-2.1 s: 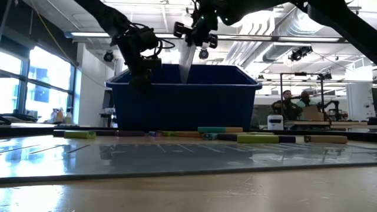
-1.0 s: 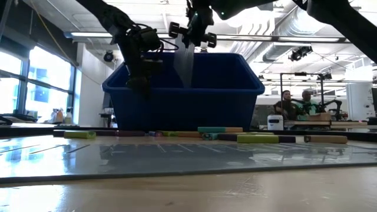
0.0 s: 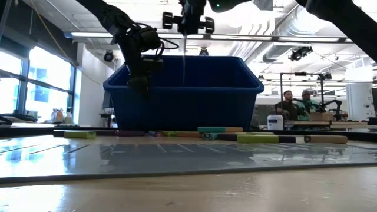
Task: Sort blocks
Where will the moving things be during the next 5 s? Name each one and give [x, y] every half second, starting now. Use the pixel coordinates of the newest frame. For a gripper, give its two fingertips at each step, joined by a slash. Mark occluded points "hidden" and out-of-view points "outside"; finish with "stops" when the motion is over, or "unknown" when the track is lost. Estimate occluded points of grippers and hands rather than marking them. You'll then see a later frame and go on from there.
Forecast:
short translucent divider: [184, 57] [186, 58] [189, 59] [187, 57] [186, 57] [185, 57] [185, 58] [185, 60] [185, 63] [186, 75] [185, 89]
robot's right gripper: [185, 41]/[185, 41] [187, 44]/[187, 44] [188, 46]/[188, 46] [187, 38]/[187, 38] [188, 42]/[188, 42] [186, 41]/[186, 41] [186, 46]/[186, 46] [184, 47]/[184, 47] [185, 51]/[185, 51] [185, 64]/[185, 64] [181, 82]/[181, 82]

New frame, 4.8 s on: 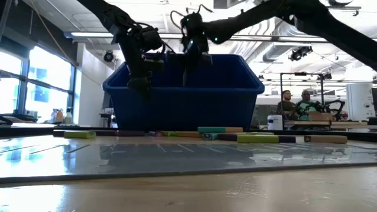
blue plastic bin: [184, 92] [184, 91] [184, 90] [184, 93] [184, 96] stops
short translucent divider: [185, 85] [184, 94] [184, 94] [184, 95] [184, 97] [184, 97] [184, 97] [184, 97] [184, 99] hidden hidden
robot's left gripper: [151, 99]/[149, 102] [151, 100]/[149, 103] [150, 100]/[149, 103] [150, 100]/[149, 103] [151, 97]/[150, 100] [152, 96]/[151, 99] [152, 96]/[151, 100] [152, 96]/[151, 100] [153, 94]/[153, 98] [156, 86]/[156, 91] [154, 61]/[155, 64]
robot's right gripper: [182, 77]/[182, 77] [182, 84]/[182, 84] [185, 86]/[185, 86] [187, 88]/[187, 88] [178, 77]/[183, 78] [186, 45]/[192, 44] [200, 50]/[203, 50] [197, 66]/[199, 66] [193, 88]/[198, 90] [202, 82]/[207, 85] [200, 86]/[205, 87]

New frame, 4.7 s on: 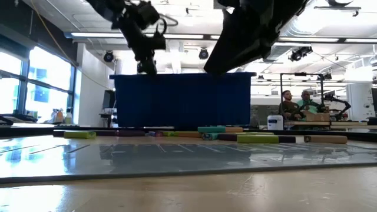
blue plastic bin: [183, 100] [184, 97] [185, 94] stops
robot's left gripper: [157, 73]/[157, 77] [155, 58]/[156, 61] [160, 54]/[161, 56] [171, 42]/[168, 38] [166, 53]/[161, 47] [172, 122]/[168, 121] [173, 142]/[170, 143] [195, 113]/[195, 114] [202, 162]/[204, 166] [207, 156]/[208, 161] [208, 152]/[210, 157]
robot's right gripper: [204, 84]/[209, 86] [198, 85]/[203, 86] [196, 82]/[201, 83] [209, 77]/[213, 77] [226, 74]/[229, 76] [318, 103]/[303, 107] [339, 192]/[315, 170] [320, 183]/[300, 162] [293, 166]/[277, 146] [332, 155]/[305, 136] outside

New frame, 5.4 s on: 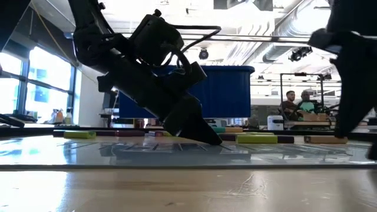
long translucent slotted divider: [187, 155] [187, 155] [187, 155] [189, 154] [199, 152] [229, 147] [230, 147] [231, 147] [228, 148] [225, 150] [223, 151]
lime green block: [256, 139] [256, 139] [256, 139] [256, 139] [254, 139] [246, 137] [246, 137] [246, 137] hidden hidden [248, 137]
purple block: [233, 137] [233, 137] [233, 137] [233, 137] [230, 137] [217, 136] hidden hidden hidden hidden hidden
dark purple block: [280, 139] [280, 139] [280, 139] [280, 139] [277, 138] [263, 136] hidden hidden hidden hidden hidden
orange block: [326, 139] [326, 139] [326, 139] [326, 139] hidden [286, 136] hidden hidden hidden [285, 136] hidden
teal block: [211, 137] [211, 137] [211, 137] [211, 137] [208, 136] [197, 136] hidden hidden hidden hidden hidden
robot's left gripper: [213, 145]/[216, 149] [204, 90]/[207, 91] [129, 115]/[125, 116] [115, 119]/[110, 123] [152, 145]/[152, 149] [157, 91]/[153, 87] [113, 120]/[113, 125] [108, 144]/[107, 148] [109, 146]/[108, 149] [110, 146]/[107, 148] [106, 147]/[101, 150]
robot's right gripper: [349, 170]/[326, 151] [347, 111]/[331, 100] outside [306, 174]/[287, 159] [281, 189]/[262, 171] [270, 142]/[255, 127] [193, 168]/[186, 148] [163, 161]/[160, 145] [159, 159]/[149, 138] [161, 211]/[148, 182] outside/[140, 188]

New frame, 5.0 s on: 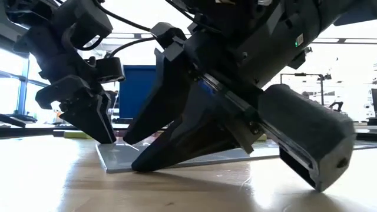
long translucent slotted divider: [223, 151] [221, 150] [220, 152] [216, 154] [210, 159] [218, 155] [220, 156] [224, 157] stops
robot's left gripper: [106, 147]/[101, 150] [104, 149]/[97, 151] [116, 140]/[104, 145] [109, 142]/[92, 148] [104, 146]/[87, 153] [106, 145]/[89, 152] [127, 150]/[107, 164] [126, 150]/[107, 164] [120, 154]/[108, 164] [103, 159]/[93, 167] [109, 155]/[99, 164]
robot's right gripper: outside/[140, 188] outside/[140, 201] outside/[148, 209] outside/[146, 184] outside/[194, 188] [208, 161]/[190, 134] outside/[230, 185] [219, 200]/[200, 173] [213, 201]/[195, 173] [209, 197]/[192, 170] [196, 185]/[183, 160]

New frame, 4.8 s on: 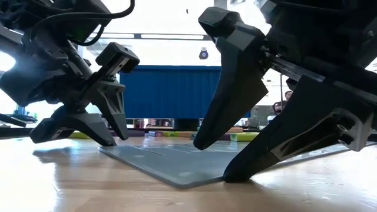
long translucent slotted divider: [224, 157] [226, 160] [229, 160] [226, 160] [224, 160] [222, 160] [219, 162] [219, 161] [215, 155] [210, 146] [213, 142]
lime green block: [249, 137] hidden [254, 137] [257, 137] [254, 137] [250, 137] [242, 137] [240, 136] [242, 134] [250, 127] [258, 120]
purple block: [217, 137] [217, 137] [217, 137] [217, 137] [217, 137] [217, 137] [213, 137] [210, 136] [209, 136] hidden hidden
orange block: hidden hidden [273, 135] [273, 135] [272, 135] [272, 135] [266, 135] [258, 135] [252, 135] hidden hidden
teal block: [197, 136] [197, 136] [197, 136] [197, 136] [197, 136] [197, 136] [197, 136] [191, 136] [186, 136] hidden hidden
robot's left gripper: [107, 158]/[97, 166] [109, 155]/[99, 164] [109, 158]/[98, 167] [111, 159]/[100, 168] [110, 157]/[99, 167] [99, 155]/[91, 166] [104, 135]/[90, 148] [90, 144]/[80, 157] [121, 98]/[109, 114] [129, 117]/[118, 133] [143, 120]/[135, 133]
robot's right gripper: [207, 195]/[190, 169] [192, 180]/[180, 155] [257, 211]/[231, 177] outside/[199, 187] outside/[199, 187] outside/[203, 194] outside/[209, 204] outside/[209, 204] outside/[199, 191] outside/[190, 189] outside/[190, 189]

